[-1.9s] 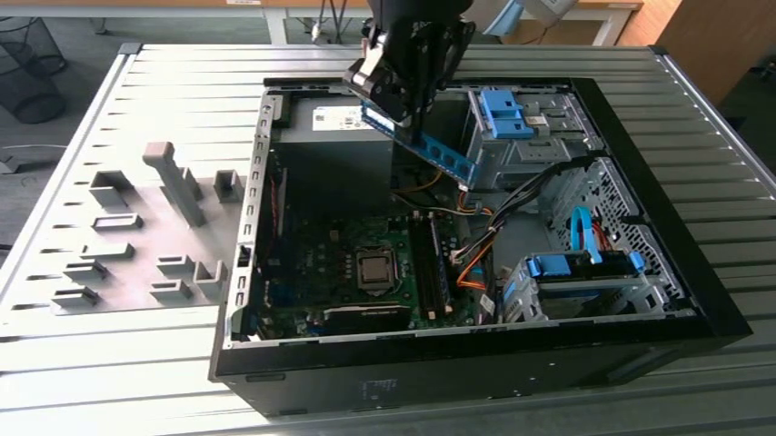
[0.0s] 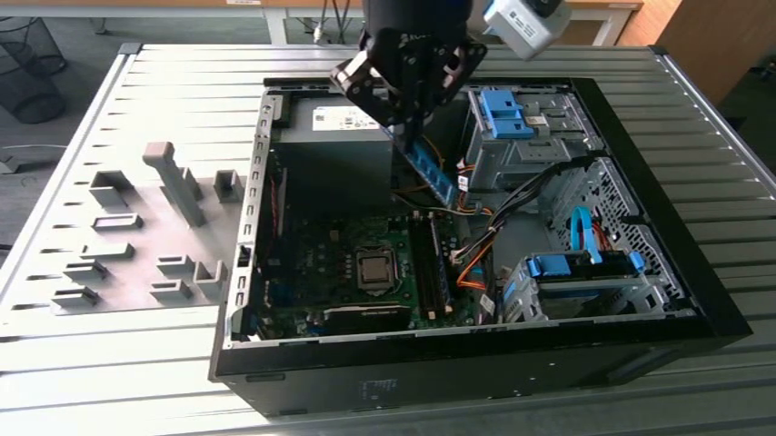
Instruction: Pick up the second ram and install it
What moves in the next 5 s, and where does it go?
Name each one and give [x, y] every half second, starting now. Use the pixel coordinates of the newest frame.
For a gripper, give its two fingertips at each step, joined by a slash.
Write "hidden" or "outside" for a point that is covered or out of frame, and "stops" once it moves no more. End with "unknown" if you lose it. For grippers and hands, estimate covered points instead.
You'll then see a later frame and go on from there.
blue RAM stick: [420, 162] [417, 164] [415, 166] [412, 168] [409, 170] [408, 171] [408, 172] [413, 175] [417, 177] [418, 182] [418, 184]
gripper: [408, 149]/[404, 150] [407, 151]/[404, 152] [407, 153]/[403, 154] [406, 155]/[402, 156] [405, 157]/[401, 157] [405, 158]/[401, 158] [405, 158]/[401, 158] [410, 158]/[405, 159] [415, 162]/[411, 162] [415, 168]/[411, 168] [415, 169]/[411, 169]

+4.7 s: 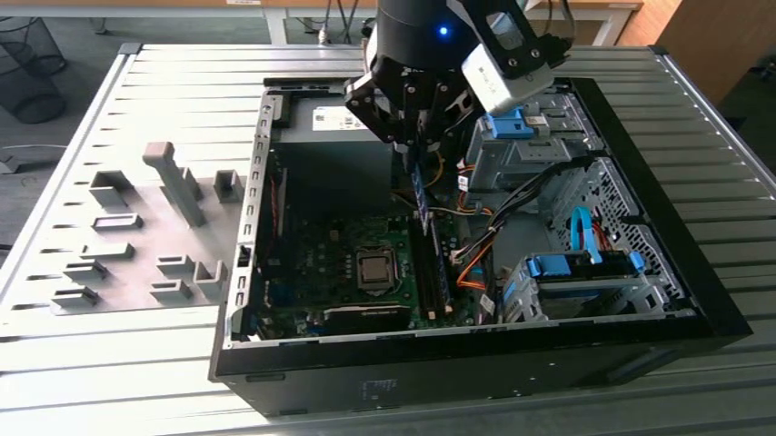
blue RAM stick: [418, 184] [418, 184] [420, 186] [424, 189] [427, 193] [427, 194] [428, 199] [430, 205] [430, 212] [430, 218] [430, 221]
gripper: [415, 169]/[411, 169] [415, 169]/[411, 169] [415, 169]/[411, 170] [417, 170]/[413, 170] [422, 173]/[418, 173] [422, 173]/[418, 173] [422, 175]/[418, 175] [425, 180]/[421, 181] [427, 187]/[424, 187] [426, 193]/[423, 193] [426, 194]/[422, 194]

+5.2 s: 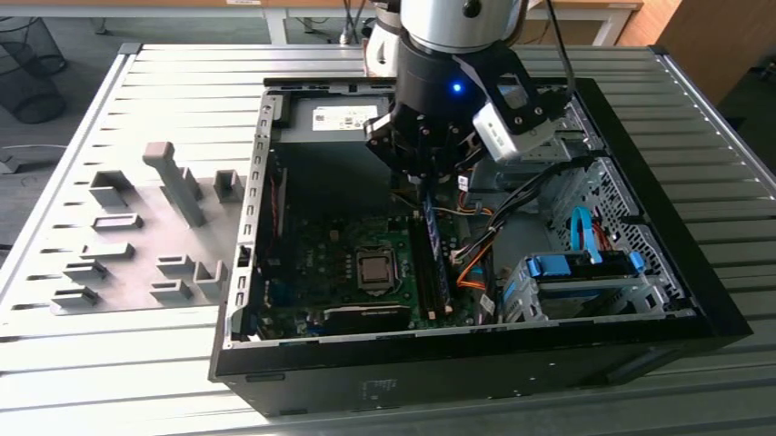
blue RAM stick: [429, 222] [429, 228] [428, 235] [427, 239] [426, 244] [424, 248] [424, 253] [424, 256] [426, 259] stops
gripper: [426, 195]/[422, 195] [426, 203]/[422, 203] [426, 211]/[422, 211] [425, 218]/[421, 218] [424, 222]/[420, 223] [423, 227]/[419, 227] [422, 232]/[418, 232] [422, 236]/[418, 236] [424, 240]/[421, 240] stops

